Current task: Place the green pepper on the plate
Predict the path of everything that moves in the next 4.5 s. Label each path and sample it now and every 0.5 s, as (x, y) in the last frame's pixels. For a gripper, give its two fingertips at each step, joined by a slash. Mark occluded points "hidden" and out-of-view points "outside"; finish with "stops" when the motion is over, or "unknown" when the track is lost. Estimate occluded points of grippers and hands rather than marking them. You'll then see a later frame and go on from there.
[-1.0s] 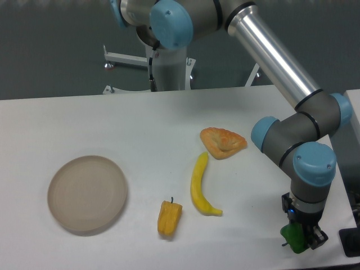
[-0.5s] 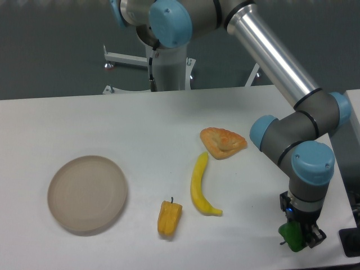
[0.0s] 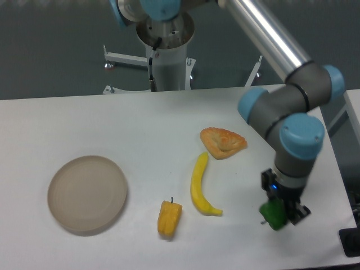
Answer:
green bell pepper: (274, 213) (203, 197) (131, 180) (102, 195) (87, 196) (84, 193) (84, 191) stops
gripper: (285, 220)/(274, 207) (222, 185)/(211, 174) (140, 179)/(127, 172) (111, 197)/(98, 191) (95, 196)/(82, 190) (92, 195)/(80, 188) (95, 193)/(79, 184) (99, 194)/(73, 180) (152, 190)/(125, 173) (215, 191)/(190, 172)

